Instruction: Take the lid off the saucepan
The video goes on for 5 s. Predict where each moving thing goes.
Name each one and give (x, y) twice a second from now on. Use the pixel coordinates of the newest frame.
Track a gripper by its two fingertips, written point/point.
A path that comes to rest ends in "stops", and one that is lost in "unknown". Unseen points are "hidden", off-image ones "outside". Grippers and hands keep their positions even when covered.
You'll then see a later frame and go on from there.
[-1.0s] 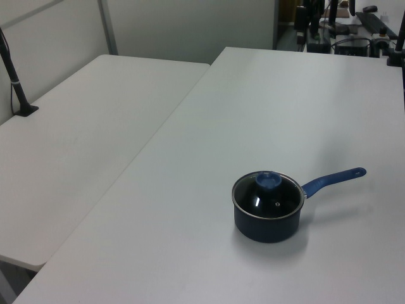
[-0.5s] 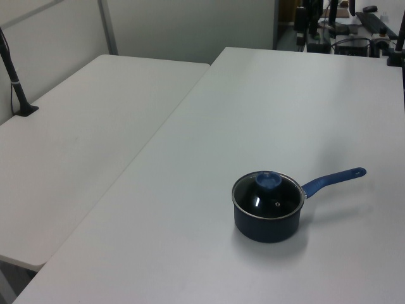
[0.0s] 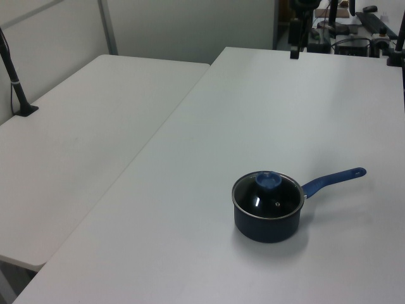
glass lid with blue knob: (268, 194) (268, 194) (268, 194) (268, 194) (268, 195) (268, 195) (267, 183) (269, 143) (285, 129) (290, 138) (288, 139)
gripper: (303, 48)/(295, 59) (276, 101)/(276, 117) (263, 145)/(267, 165) (266, 162)/(275, 185) (266, 170)/(275, 193) (269, 179)/(275, 195) (267, 173)/(273, 189) (270, 124)/(271, 136) (290, 115)/(289, 126) (293, 127)/(292, 137) (292, 124)/(289, 140)

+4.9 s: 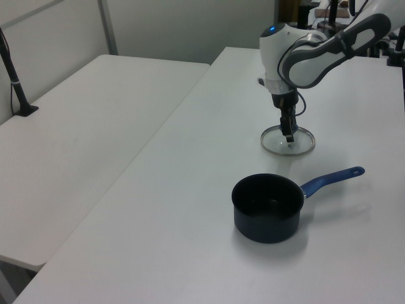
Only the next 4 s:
gripper: (293, 125)/(291, 142) (291, 91)/(286, 106) (304, 49)/(298, 63) (307, 44)/(300, 57) stops

